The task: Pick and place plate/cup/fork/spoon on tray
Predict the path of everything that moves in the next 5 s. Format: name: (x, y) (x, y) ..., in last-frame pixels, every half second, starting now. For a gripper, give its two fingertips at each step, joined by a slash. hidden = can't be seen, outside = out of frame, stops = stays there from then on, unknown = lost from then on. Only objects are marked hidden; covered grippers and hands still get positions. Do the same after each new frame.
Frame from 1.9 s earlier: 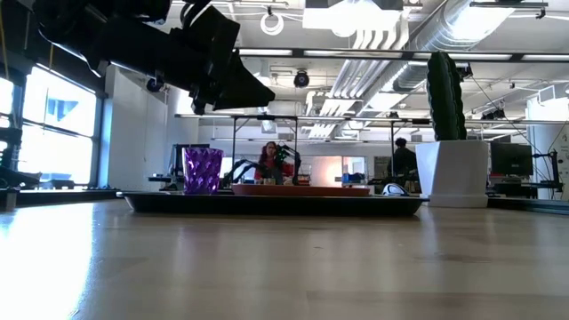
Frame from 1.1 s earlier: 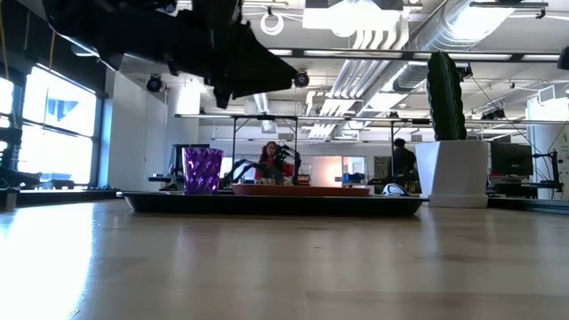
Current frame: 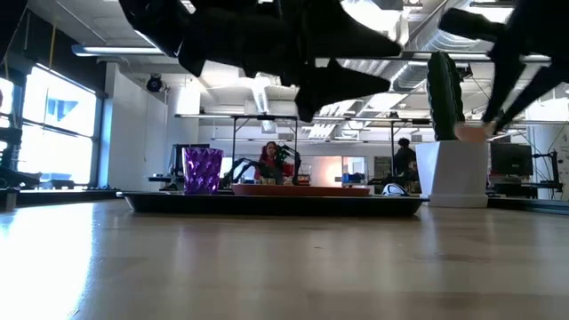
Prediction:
fork with peach handle: (477, 132) (416, 113) (400, 131) (399, 132) (400, 140) (393, 141) (320, 155) (247, 168) (203, 176) hidden hidden
robot's left gripper: (390, 90)/(400, 59) (406, 108)/(416, 66) (406, 149)/(421, 112) (411, 136)/(418, 119) (411, 134)/(414, 128) (397, 147)/(401, 141) (311, 149)/(315, 147) (222, 153)/(226, 152) (204, 182)/(209, 181) (199, 197)/(209, 195) (217, 135)/(226, 133)
robot's right gripper: (491, 132)/(490, 132) (435, 117)/(435, 117) (428, 114)/(428, 114) (427, 113)/(427, 113) (426, 106)/(426, 106) (444, 114)/(427, 103) (445, 41)/(444, 40) (461, 82)/(463, 86) (457, 73)/(459, 78) (456, 71)/(458, 77) (447, 78)/(453, 84)

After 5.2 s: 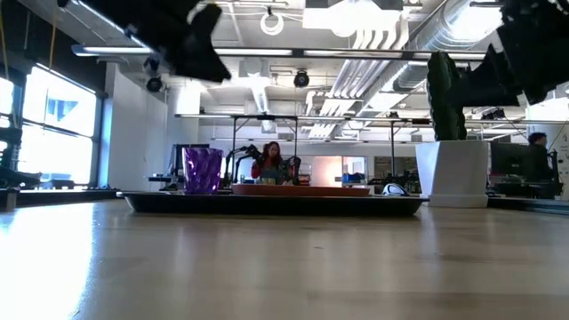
robot's left gripper: (224, 84)/(231, 81) outside outside (181, 16)/(181, 15) (166, 33)/(166, 33) (169, 63)/(169, 63) (169, 78)/(169, 78) (151, 41)/(151, 41) (148, 40)/(148, 40) (147, 52)/(147, 52) (149, 73)/(149, 73)
robot's right gripper: (441, 98)/(449, 104) (382, 11)/(379, 30) outside/(395, 17) (456, 7)/(439, 30) (463, 36)/(445, 56) (451, 56)/(439, 73) (454, 73)/(442, 88) (458, 65)/(444, 79) (459, 49)/(443, 66) (442, 75)/(436, 89) (447, 71)/(438, 88)

